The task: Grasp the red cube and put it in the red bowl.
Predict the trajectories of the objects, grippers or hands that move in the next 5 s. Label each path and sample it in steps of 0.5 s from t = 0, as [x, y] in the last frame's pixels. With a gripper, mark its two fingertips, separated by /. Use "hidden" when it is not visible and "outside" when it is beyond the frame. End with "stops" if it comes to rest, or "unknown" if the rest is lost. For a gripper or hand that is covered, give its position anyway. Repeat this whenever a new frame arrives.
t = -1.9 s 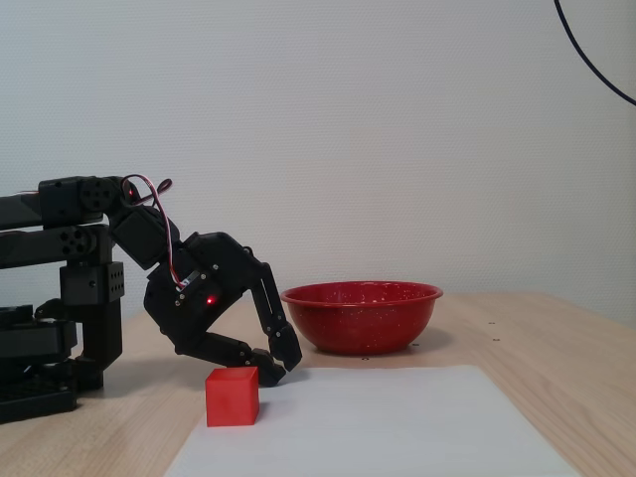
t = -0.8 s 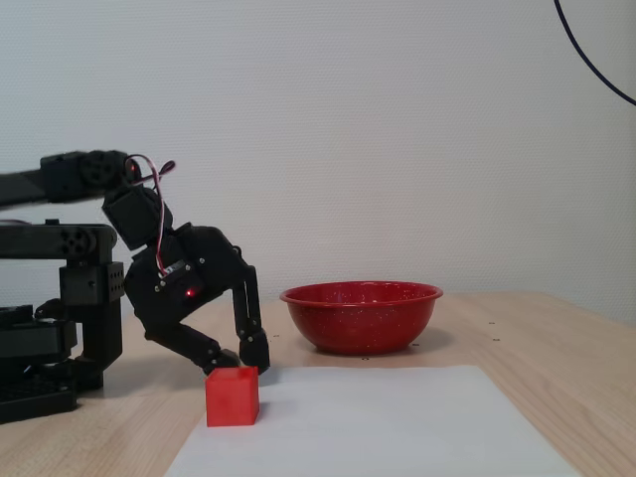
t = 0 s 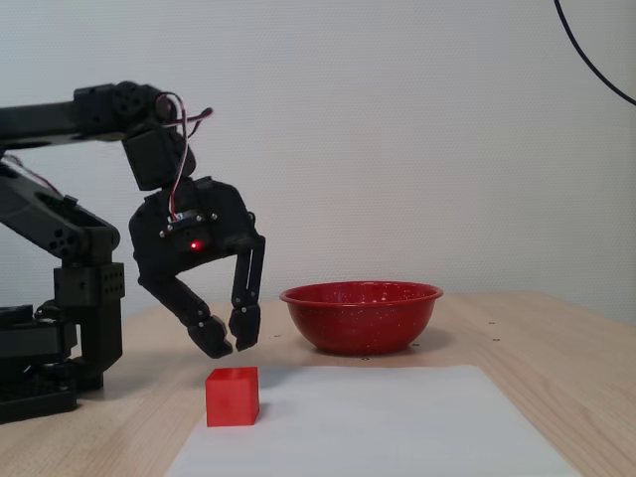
red cube: [233, 397] [233, 397] [233, 397] [233, 397] [233, 397] [233, 397] [233, 397] [233, 397] [233, 397] [235, 396] [245, 396]
black robot gripper: [229, 353]/[240, 350] [217, 336]/[231, 334] [189, 329]/[236, 325] [163, 341]/[263, 333] [174, 360]/[296, 355] [194, 382]/[318, 370] [197, 399]/[320, 389] [200, 405]/[320, 396] [203, 412]/[320, 404] [207, 416]/[312, 410] [218, 419]/[294, 415]

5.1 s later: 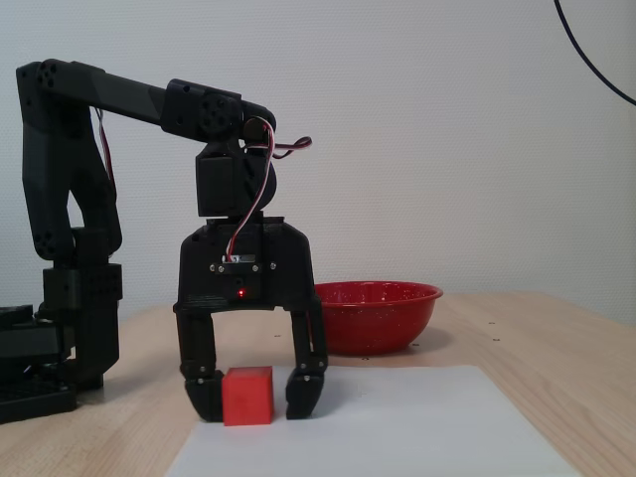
red cube: [247, 396] [249, 395] [275, 325] [320, 269] [354, 240] [373, 252] [373, 268] hidden hidden hidden hidden
black robot gripper: [221, 419]/[290, 416] [225, 414]/[276, 415] [249, 345]/[303, 343] [299, 290]/[349, 278] [341, 263]/[378, 242] [366, 277]/[393, 249] [366, 290]/[391, 264] [362, 276]/[382, 256] [366, 247]/[377, 238] [340, 279]/[350, 269] [308, 330]/[319, 320]

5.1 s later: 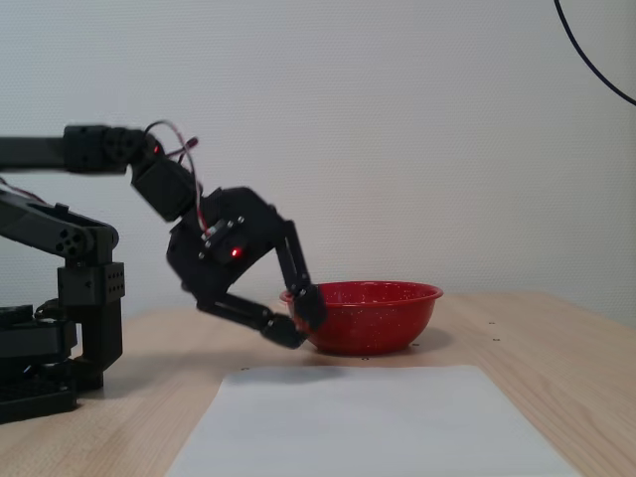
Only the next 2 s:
black robot gripper: [302, 341]/[313, 331] [294, 360]/[304, 351] [285, 379]/[294, 371] stops

